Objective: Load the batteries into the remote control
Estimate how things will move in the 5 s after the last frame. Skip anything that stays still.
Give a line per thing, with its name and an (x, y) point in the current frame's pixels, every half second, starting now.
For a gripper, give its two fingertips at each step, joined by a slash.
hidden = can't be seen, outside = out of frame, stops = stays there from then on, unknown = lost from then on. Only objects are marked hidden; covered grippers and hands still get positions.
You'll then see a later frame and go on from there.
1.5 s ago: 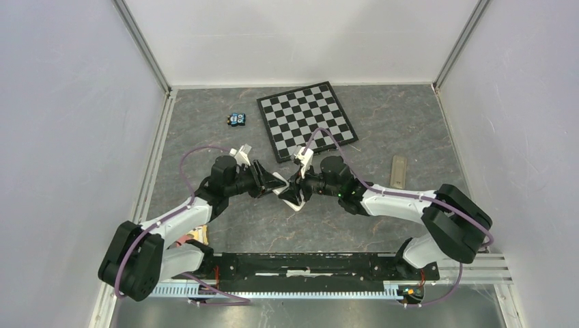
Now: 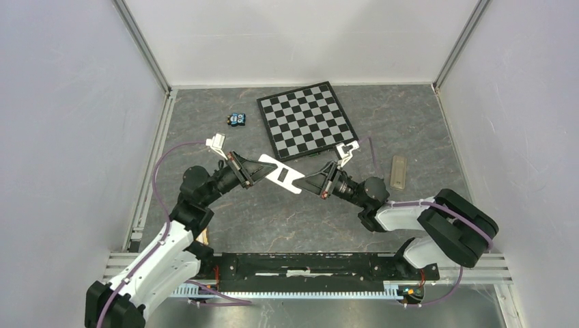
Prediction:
white remote control: (281, 174) (280, 175) (279, 176) (273, 179) (273, 179) (279, 178) (283, 176) (279, 174) (274, 174) (258, 169) (251, 167)
small white battery cover: (297, 184) (296, 185) (296, 186) (300, 193) (314, 207) hidden hidden (315, 198) stops
robot's left gripper: (274, 164)/(275, 163) (271, 163)/(272, 161) (272, 166)/(273, 165) (267, 172)/(269, 171) (267, 173)/(269, 172) (272, 172)/(274, 172) (281, 167)/(281, 168) (279, 166)/(280, 168) (279, 171)/(280, 173) (264, 166)/(266, 166) (251, 165)/(254, 164)
robot's right gripper: (292, 181)/(292, 181) (293, 182)/(294, 182) (294, 185)/(295, 185) (298, 192)/(298, 192) (314, 207)/(316, 207) (312, 197)/(325, 192) (299, 192)/(302, 181) (296, 181)/(297, 179) (289, 177)/(289, 175) (302, 168)/(315, 160) (330, 163)/(351, 156)

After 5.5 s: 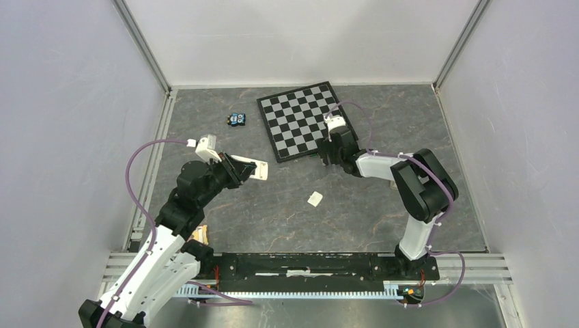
white remote control: (249, 168) (249, 168) (249, 169) (249, 169) (249, 169) (249, 170) (249, 171) (249, 171) (258, 168) (266, 162) (263, 159)
small dark battery: hidden hidden (335, 164) (338, 166) (342, 169) (340, 172) (342, 174) (343, 176) (327, 165) (302, 151) (289, 153)
robot's left gripper: (251, 165)/(254, 164) (251, 165)/(254, 165) (251, 166)/(254, 166) (252, 167)/(255, 166) (251, 166)/(254, 165) (251, 168)/(254, 167) (251, 168)/(254, 167) (251, 169)/(254, 168) (263, 169)/(265, 168) (270, 157)/(270, 156) (268, 153)/(268, 152)
robot's right gripper: (326, 155)/(346, 149) (328, 148)/(341, 146) (335, 157)/(343, 155) (336, 173)/(352, 167) (343, 161)/(357, 160) (343, 168)/(353, 168) (346, 169)/(348, 169) (345, 169)/(347, 169) (337, 166)/(337, 166) (301, 144)/(301, 144) (283, 142)/(283, 142)

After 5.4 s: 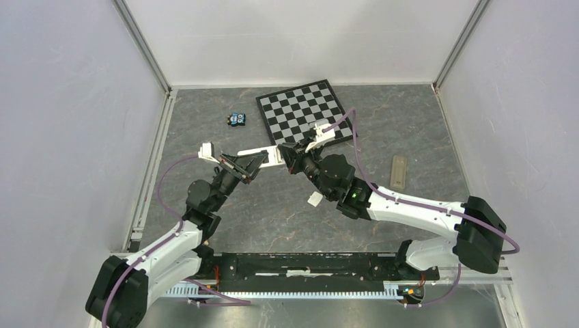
robot's right gripper: (281, 143)/(282, 143) (280, 140)/(280, 140) (277, 141)/(279, 141) (277, 143)/(280, 141) (278, 143)/(280, 142) (276, 143)/(284, 141) (282, 138)/(306, 135) (284, 147)/(296, 158) (273, 142)/(278, 158) (275, 135)/(277, 147) (272, 137)/(273, 146)

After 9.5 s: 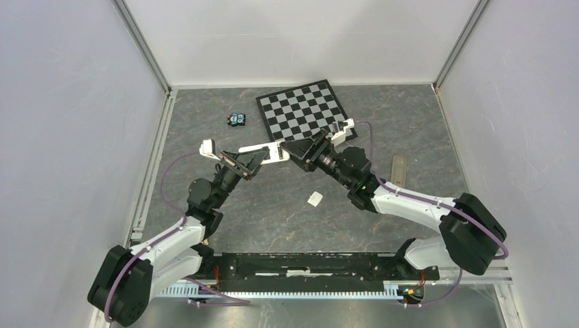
white remote control: (264, 153) (264, 153) (264, 157) (261, 165) (260, 171) stops
small dark battery: (280, 152) (280, 152) (279, 155) (276, 164) (274, 171) stops
robot's left gripper: (268, 149)/(268, 148) (268, 149)/(268, 148) (268, 150)/(268, 149) (263, 161)/(264, 160) (263, 169)/(264, 168) stops
robot's right gripper: (281, 143)/(285, 150) (278, 147)/(279, 148) (282, 145)/(292, 148) (309, 157)/(328, 147) (313, 160)/(335, 155) (320, 151)/(329, 150) (322, 149)/(330, 148) (317, 155)/(326, 152) (316, 161)/(328, 156) (308, 161)/(315, 156) (310, 159)/(310, 159)

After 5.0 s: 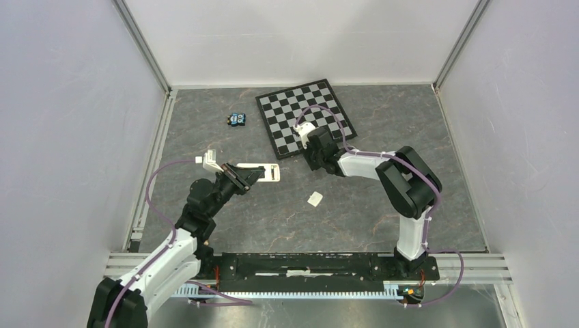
white remote control: (259, 172) (260, 179) (260, 178) (260, 177) (260, 177) (260, 177) (264, 179) (275, 184) (280, 190) stops
small dark battery: (272, 173) (273, 181) (273, 179) (273, 178) (273, 178) (273, 178) (277, 181) (286, 190) (290, 198) stops
small dark battery: hidden (302, 165) (285, 179) (281, 179) (278, 178) (277, 178) (280, 182) (289, 192) (294, 200) stops
robot's left gripper: (261, 169)/(263, 168) (262, 176)/(264, 175) (262, 174)/(264, 173) (262, 173)/(264, 172) (263, 173)/(264, 172) (263, 173)/(264, 172) (266, 175)/(267, 174) (279, 183)/(280, 182) (283, 189)/(284, 188) stops
robot's right gripper: (310, 159)/(310, 159) (306, 170)/(306, 169) (286, 179)/(286, 179) (284, 182)/(285, 182) (282, 182)/(282, 182) (279, 180)/(282, 180) (273, 180)/(289, 180) (285, 183)/(298, 164) (294, 208)/(298, 185) (291, 213)/(294, 194) (287, 209)/(290, 194)

